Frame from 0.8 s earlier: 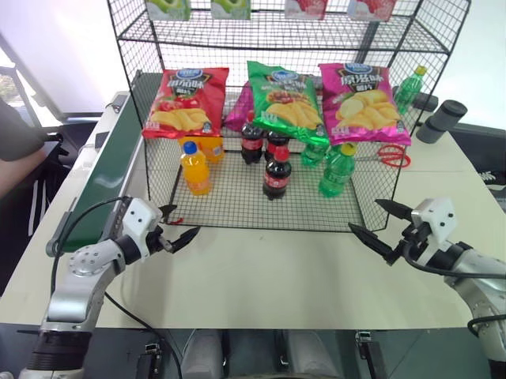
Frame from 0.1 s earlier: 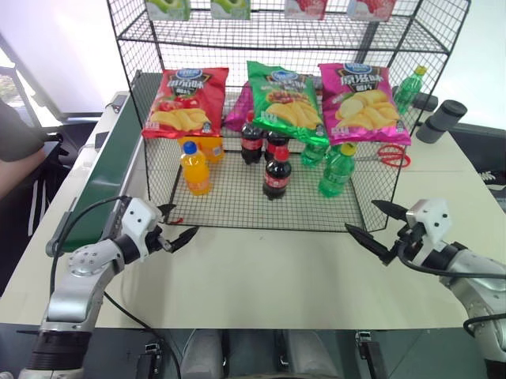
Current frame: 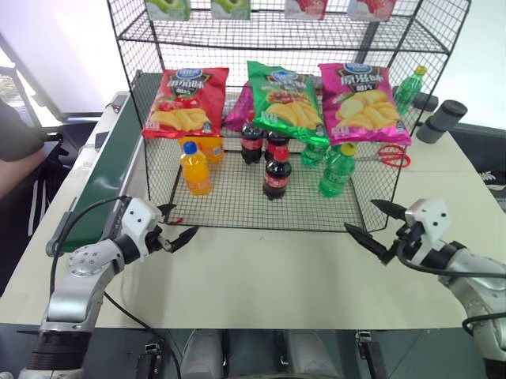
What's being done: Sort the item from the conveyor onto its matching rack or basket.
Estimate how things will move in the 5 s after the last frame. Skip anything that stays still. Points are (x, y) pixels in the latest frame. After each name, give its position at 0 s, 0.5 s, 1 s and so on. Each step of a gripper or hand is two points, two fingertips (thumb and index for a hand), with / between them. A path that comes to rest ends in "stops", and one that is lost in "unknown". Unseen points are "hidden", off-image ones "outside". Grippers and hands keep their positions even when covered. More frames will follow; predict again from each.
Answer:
cola bottle with red cap: (277, 174) (277, 174) (277, 174) (277, 174) (267, 180) (107, 86) (88, 47) (134, 63) (133, 76) (124, 88) (116, 103)
left gripper: (176, 205)/(199, 227) (175, 204)/(199, 225) (175, 204)/(198, 225) (175, 204)/(198, 226) (177, 202)/(200, 223) (174, 205)/(198, 224) (140, 193)/(168, 206) (94, 190)/(129, 194) (77, 190)/(115, 189) stops
right gripper: (370, 201)/(344, 223) (368, 201)/(342, 224) (366, 202)/(340, 225) (365, 202)/(339, 225) (365, 199)/(338, 222) (362, 199)/(335, 222) (356, 197)/(330, 220) (345, 196)/(320, 219) (337, 195)/(313, 219) (333, 194)/(310, 218) (327, 194)/(304, 219)
human hand: outside outside (221, 147)/(237, 159) (257, 148)/(276, 151) (266, 152)/(280, 157) outside (110, 32)/(123, 25) (115, 39)/(134, 33) (100, 36)/(128, 23) outside outside

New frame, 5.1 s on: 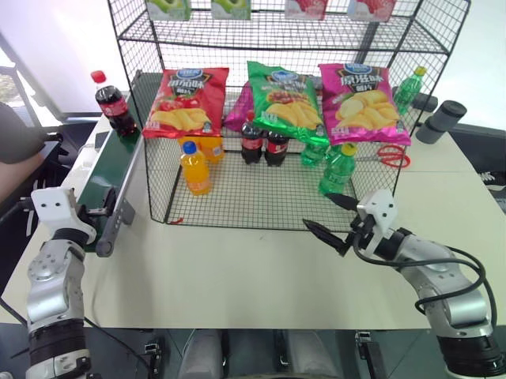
cola bottle with red cap: (115, 106) (104, 124) (94, 147) (99, 146) (105, 145) (156, 163) (232, 191) (266, 203) (274, 193) (272, 176) (269, 179)
left gripper: (74, 189)/(113, 187) (77, 190)/(116, 189) (74, 189)/(112, 187) (84, 177)/(123, 179) (94, 165)/(134, 171) (147, 178)/(182, 190) (225, 195)/(244, 220) (260, 202)/(273, 231) (230, 198)/(247, 227) (201, 197)/(223, 220) (200, 196)/(223, 217)
right gripper: (325, 194)/(302, 220) (297, 201)/(278, 231) (292, 204)/(274, 235) (290, 203)/(272, 234) (288, 201)/(271, 233) (286, 197)/(269, 231) (274, 190)/(255, 220) (272, 188)/(254, 213) (279, 179)/(262, 200) (278, 167)/(258, 178) (276, 168)/(255, 177)

